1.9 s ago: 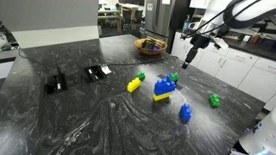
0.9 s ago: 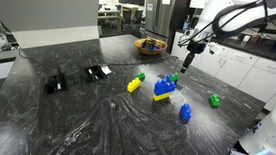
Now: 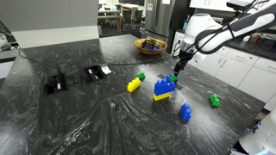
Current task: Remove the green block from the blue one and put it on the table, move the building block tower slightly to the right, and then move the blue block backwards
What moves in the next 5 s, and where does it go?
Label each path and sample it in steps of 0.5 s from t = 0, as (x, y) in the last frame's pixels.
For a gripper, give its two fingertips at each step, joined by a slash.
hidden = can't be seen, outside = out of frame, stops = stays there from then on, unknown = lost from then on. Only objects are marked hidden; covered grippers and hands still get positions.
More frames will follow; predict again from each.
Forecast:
green block: (173, 77) (173, 77) (173, 77) (174, 77) (174, 77) (174, 77) (173, 74) (173, 68) (179, 67) (189, 70) (191, 77)
gripper: (181, 70)/(176, 75) (180, 72)/(174, 78) (179, 74)/(173, 80) (177, 75)/(171, 80) (176, 76)/(172, 80) (176, 76)/(172, 80) (175, 73)/(171, 77) (174, 67)/(170, 70) (182, 66)/(176, 68) (193, 70)/(185, 70) (195, 78)/(186, 78)

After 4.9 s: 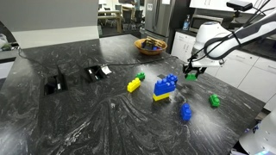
green block: (191, 77) (191, 80) (189, 84) stops
blue and yellow block tower: (163, 90) (163, 90) (163, 90) (163, 90) (163, 90) (163, 90) (163, 89) (162, 89) (160, 88) (161, 84) (165, 78)
gripper: (195, 77)/(186, 77) (196, 81)/(186, 80) (197, 80)/(184, 79) (198, 74)/(186, 73) (195, 68)/(186, 71) (183, 68)/(178, 73) (170, 71)/(171, 79) (163, 82)/(168, 90) (160, 83)/(165, 89) (162, 82)/(164, 85) (162, 77)/(164, 80)

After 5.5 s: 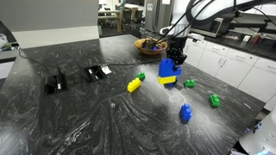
blue and yellow block tower: (169, 72) (187, 69) (191, 76) (194, 84) (193, 87) (192, 88) stops
gripper: (171, 68)/(174, 70) (189, 64)/(193, 66) (193, 78)/(198, 81) (195, 79)/(200, 82) (194, 82)/(198, 84) (192, 82)/(197, 86) (190, 80)/(200, 87) (191, 75)/(201, 82) (186, 65)/(196, 73) (175, 72)/(190, 80) (176, 79)/(193, 85)

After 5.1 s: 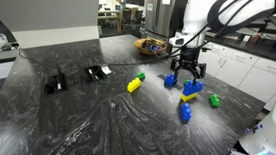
blue block: (186, 112) (186, 112) (186, 112) (186, 112) (184, 109) (180, 101) (175, 93) (172, 89) (170, 88) (169, 89) (169, 94)
gripper: (176, 79)/(193, 84) (180, 94)/(200, 99) (183, 102)/(203, 107) (176, 106)/(194, 112) (177, 108)/(192, 113) (180, 107)/(186, 110) (174, 93)/(179, 96) (171, 85)/(175, 89) (170, 85)/(171, 89) (170, 89)/(170, 93) (170, 88)/(171, 95)

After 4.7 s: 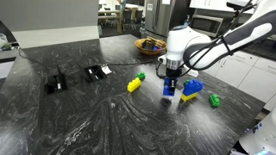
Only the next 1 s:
gripper: (170, 90)/(170, 94) (170, 87)/(171, 96) (169, 82)/(172, 93)

